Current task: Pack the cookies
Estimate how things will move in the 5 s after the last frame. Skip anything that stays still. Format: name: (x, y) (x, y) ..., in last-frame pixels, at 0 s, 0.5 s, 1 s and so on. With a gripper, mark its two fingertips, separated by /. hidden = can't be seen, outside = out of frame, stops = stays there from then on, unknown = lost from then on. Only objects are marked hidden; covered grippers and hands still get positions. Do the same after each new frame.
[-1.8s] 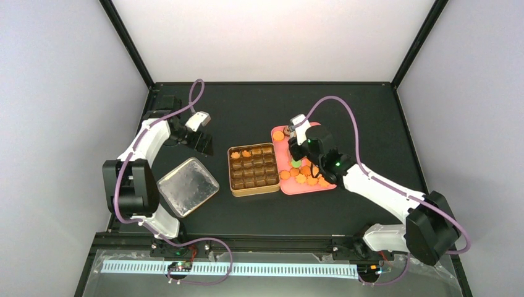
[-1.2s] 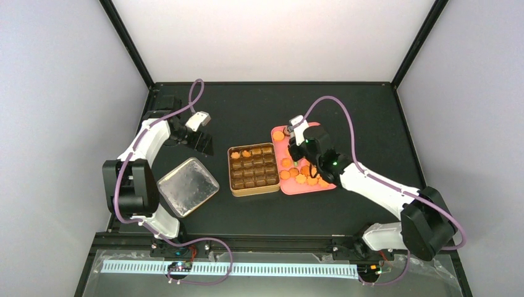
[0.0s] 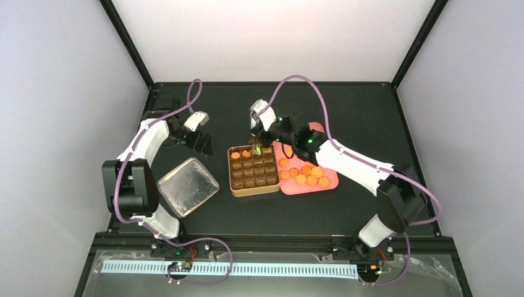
metal tongs: (255, 131) (253, 132) (252, 133) (261, 129) (277, 133) (286, 143) (282, 146) (285, 146) (295, 146) stops
right gripper: (252, 134)/(258, 135) (251, 135)/(257, 135) (250, 135)/(256, 136) (259, 131)/(265, 132) (275, 135)/(281, 137) (283, 144)/(289, 146) (279, 146)/(285, 147) (282, 146)/(289, 148) (292, 149)/(299, 150) stops

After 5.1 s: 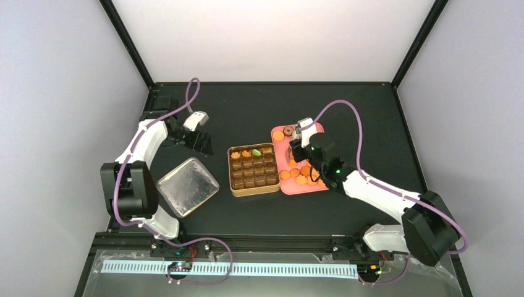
orange cookie: (292, 163) (292, 163) (292, 163) (292, 161) (285, 149) (268, 148) stops
metal tongs: (293, 145) (294, 147) (292, 144) (291, 142) (286, 131) (268, 128) (268, 128) (283, 126) (305, 145) (309, 149) (310, 145)
right gripper: (291, 147)/(297, 148) (291, 149)/(298, 151) (288, 147)/(295, 149) (289, 144)/(294, 146) (283, 133)/(289, 135) (265, 130)/(271, 131) (264, 129)/(271, 131) (280, 128)/(286, 130) (302, 146)/(308, 148) (305, 150)/(312, 152) (306, 147)/(313, 148)

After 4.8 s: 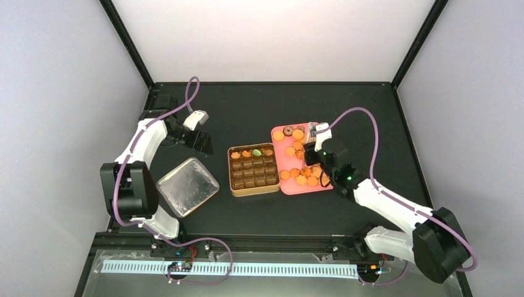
orange cookie: hidden (314, 162) (314, 162) (315, 162) (309, 158) (297, 153) (285, 147) (267, 152) (248, 158) (237, 161) (237, 163)
metal tongs: (309, 147) (313, 140) (316, 138) (318, 137) (313, 133) (304, 126) (294, 118) (269, 123) (244, 128) (230, 131) (244, 128)
right gripper: (305, 149)/(311, 151) (309, 142)/(315, 143) (311, 139)/(318, 141) (313, 139)/(320, 141) (308, 135)/(315, 137) (300, 127)/(306, 129) (291, 119)/(298, 122) (267, 124)/(273, 125) (241, 129)/(248, 129) (228, 132)/(234, 131) (241, 131)/(248, 130)

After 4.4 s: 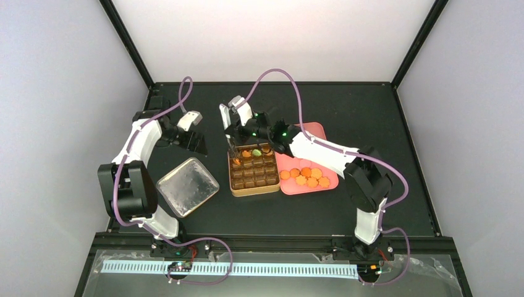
metal tongs: (228, 131) (242, 129) (257, 128) (280, 145) (295, 157) (292, 150) (288, 144) (289, 145) (290, 147) (294, 152) (296, 154)
right gripper: (226, 132)/(232, 131) (239, 131)/(246, 130) (253, 131)/(261, 131) (277, 146)/(284, 147) (291, 156)/(298, 157) (288, 150)/(295, 151) (285, 144)/(292, 145) (286, 145)/(293, 146) (287, 146)/(294, 148) (291, 150)/(298, 153) (293, 153)/(299, 156)

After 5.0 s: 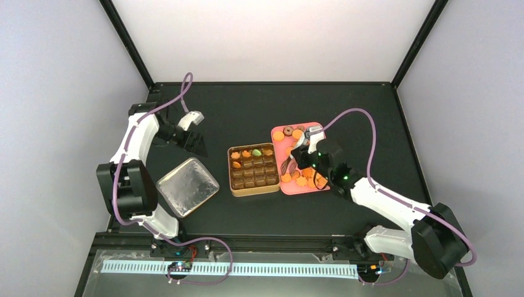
orange cookie: (286, 177) (286, 178) (287, 179) (288, 181) (288, 186) (288, 187) (289, 187) (291, 185) (289, 173) (269, 154) (252, 160)
metal tongs: (296, 154) (294, 158) (292, 160) (291, 159) (290, 162) (293, 163) (294, 165) (292, 168) (292, 159) (272, 139) (250, 144)
right gripper: (292, 153)/(299, 156) (290, 157)/(297, 160) (289, 159)/(296, 162) (287, 159)/(294, 161) (286, 161)/(294, 163) (289, 162)/(296, 164) (290, 164)/(297, 167) (289, 168)/(296, 170) (288, 158)/(295, 161) (269, 138)/(276, 141) (247, 143)/(253, 145)

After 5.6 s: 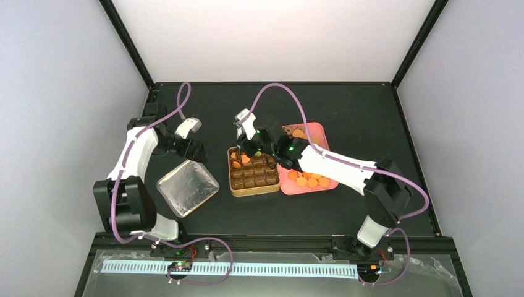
orange cookie: (307, 172) (307, 172) (307, 172) (307, 172) (307, 172) (303, 173) (298, 174) stops
metal tongs: (242, 142) (257, 139) (273, 136) (291, 141) (308, 148) (308, 149) (308, 151) (308, 150) (308, 148) (307, 145) (305, 144)
right gripper: (238, 142)/(245, 143) (254, 139)/(260, 140) (270, 137)/(276, 138) (287, 142)/(293, 144) (304, 148)/(310, 150) (304, 149)/(310, 151) (304, 150)/(310, 151) (304, 148)/(310, 149) (305, 147)/(311, 148) (304, 144)/(310, 146) (301, 143)/(308, 144)

